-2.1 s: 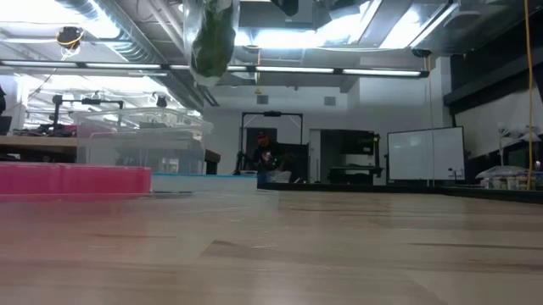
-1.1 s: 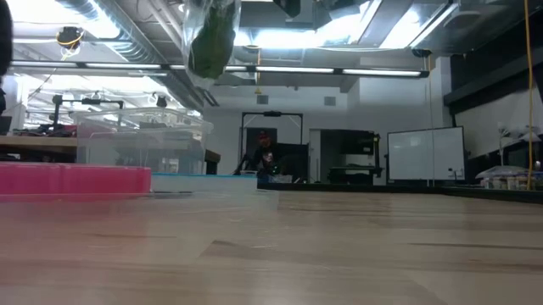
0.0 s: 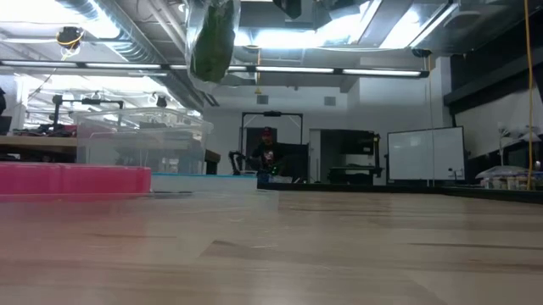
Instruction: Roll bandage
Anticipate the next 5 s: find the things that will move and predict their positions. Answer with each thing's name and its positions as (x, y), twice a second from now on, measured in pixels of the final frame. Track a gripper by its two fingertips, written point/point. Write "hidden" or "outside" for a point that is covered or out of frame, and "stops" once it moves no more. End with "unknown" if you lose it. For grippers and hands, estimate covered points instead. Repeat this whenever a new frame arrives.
plastic bag with green vegetable: (212, 39) (203, 31) (182, 36) (188, 36) (193, 36) (195, 37) (195, 39) (203, 46) (224, 61) (269, 79) (385, 104)
robot's left gripper: outside outside outside outside outside outside outside outside outside (209, 1)/outside (261, 25)/(253, 17)
robot's right gripper: outside outside outside outside outside outside outside outside outside (277, 11)/(276, 14) (410, 45)/(409, 46)

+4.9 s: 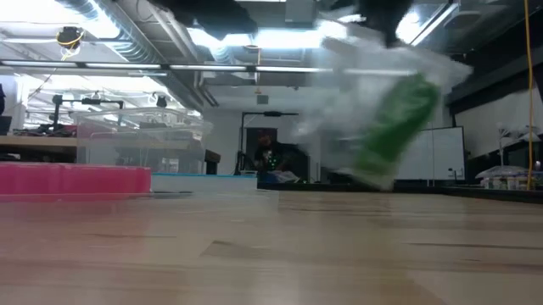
plastic bag with green vegetable: (383, 108) (395, 88) (395, 74) (342, 81) (289, 89) (300, 77) (301, 67) (297, 61) (290, 60) (285, 62) (284, 61)
robot's left gripper: (253, 25)/(244, 16) (264, 42)/(260, 35) (283, 34)/(280, 26) (301, 18)/(296, 7) (299, 11)/outside outside outside outside outside outside outside
robot's right gripper: (377, 44)/(376, 46) (446, 17)/(445, 18) (401, 40)/(401, 42) (357, 57)/(356, 59) (321, 20)/(321, 23) outside outside outside (309, 1)/(307, 20) outside/(310, 21) (316, 10)/(315, 19)

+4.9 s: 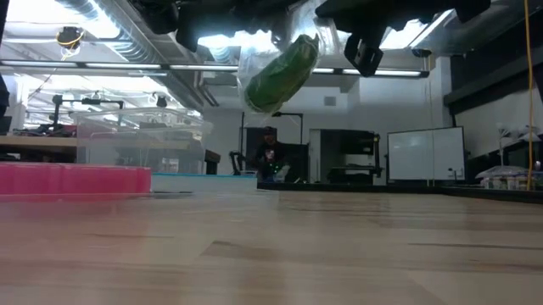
plastic bag with green vegetable: (284, 61) (284, 61) (282, 61) (278, 63) (273, 62) (266, 58) (266, 59) (263, 58) (266, 58) stops
robot's right gripper: (317, 17)/(316, 21) (317, 2)/(313, 22) (316, 3)/(313, 21) (317, 7)/(316, 12) (318, 12)/(317, 15) (318, 14)/(316, 20) outside/(308, 10) (310, 3)/(310, 6) (310, 8)/(310, 10) (310, 6)/(310, 7) (308, 3)/(308, 3)

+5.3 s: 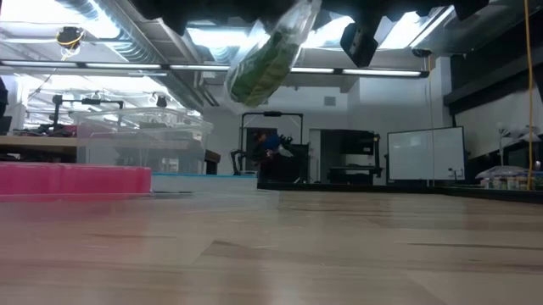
plastic bag with green vegetable: (268, 57) (301, 74) (293, 64) (290, 61) (277, 73) (277, 76) (277, 78) (277, 75) (274, 70) (205, 68) (158, 101)
robot's left gripper: outside (318, 4)/outside outside outside outside outside (321, 0)/(321, 0) (318, 9)/(318, 9) (304, 18)/(304, 18) (242, 34)/(242, 34) (194, 84)/(194, 84)
robot's right gripper: outside outside outside outside (301, 5)/(301, 6) (302, 9)/(301, 12) (300, 16)/(300, 17) (302, 31)/(302, 37) (297, 23)/(296, 37) (295, 2)/(292, 35) (296, 7)/(293, 39)

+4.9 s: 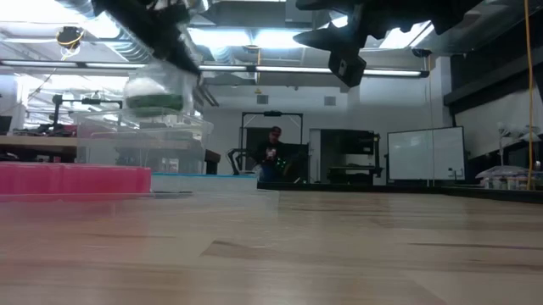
plastic bag with green vegetable: (158, 95) (157, 127) (155, 149) stops
pink plastic container: (68, 184) (68, 184) (68, 184) (68, 184) (68, 184) (68, 184) (68, 184) (75, 184) (124, 185) (145, 189) (183, 194)
clear plastic lid: (119, 209) (119, 209) (119, 209) (119, 209) (119, 209) (119, 209) (119, 209) (124, 210) (152, 209) (166, 213) (189, 218)
robot's left gripper: (201, 71)/(201, 71) (176, 112)/(176, 113) (178, 106)/(183, 108) (155, 71)/(155, 65) (89, 62)/(88, 50) (44, 124)/(44, 115) (37, 158)/(38, 150) (53, 181)/(58, 163) (105, 188)/(122, 151) (107, 204)/(128, 170) (147, 207)/(168, 163)
robot's right gripper: (296, 7)/(293, 39) (296, 8)/(293, 40) (296, 8)/(293, 40) (284, 59)/(284, 87) (225, 75)/(229, 105) (207, 94)/(218, 128) (205, 94)/(216, 127) (206, 91)/(216, 125) (207, 92)/(216, 126) (207, 96)/(216, 128) (210, 107)/(221, 137)

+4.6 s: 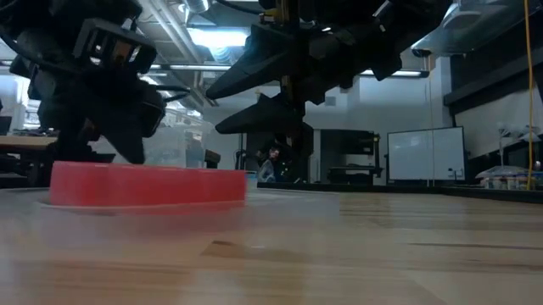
pink plastic container: (148, 190) (191, 195) (202, 197) (207, 193) (192, 189) (180, 188) (171, 188) (161, 187) stops
clear plastic lid: (168, 213) (195, 219) (203, 221) (215, 214) (210, 210) (201, 209) (192, 209) (183, 208) stops
robot's left gripper: (112, 208)/(133, 170) (150, 216)/(172, 173) (137, 244)/(158, 219) (167, 212)/(176, 201) (165, 192)/(165, 191) (172, 149)/(172, 149) (190, 97)/(190, 97) (189, 87)/(189, 87) (178, 110)/(178, 110) (180, 131)/(183, 120) (146, 168)/(155, 144)
robot's right gripper: (207, 97)/(217, 129) (210, 106)/(220, 136) (210, 106)/(221, 136) (214, 100)/(223, 133) (219, 97)/(225, 130) (230, 98)/(234, 130) (302, 170)/(305, 173) (302, 203)/(302, 203) (288, 196)/(288, 196) stops

